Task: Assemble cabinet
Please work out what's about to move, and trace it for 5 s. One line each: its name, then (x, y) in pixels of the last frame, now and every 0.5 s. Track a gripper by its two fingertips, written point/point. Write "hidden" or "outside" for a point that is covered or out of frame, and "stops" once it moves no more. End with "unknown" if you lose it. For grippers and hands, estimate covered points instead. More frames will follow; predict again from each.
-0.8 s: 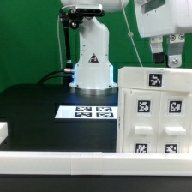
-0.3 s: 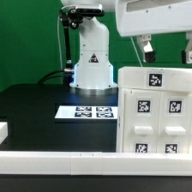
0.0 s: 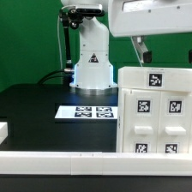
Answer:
white cabinet body with doors: (155, 125) (155, 125) (155, 125) (155, 125) (155, 125) (155, 125) (153, 125) (152, 125) (152, 125) stops
gripper: (150, 62)/(189, 61) (151, 62)/(190, 60) (152, 64)/(183, 60) (155, 65)/(168, 61) (155, 72)/(164, 67) (153, 76)/(162, 71) (143, 74)/(166, 72) (137, 73)/(171, 73) (138, 72)/(171, 74) (142, 72)/(167, 74) (151, 72)/(158, 76)

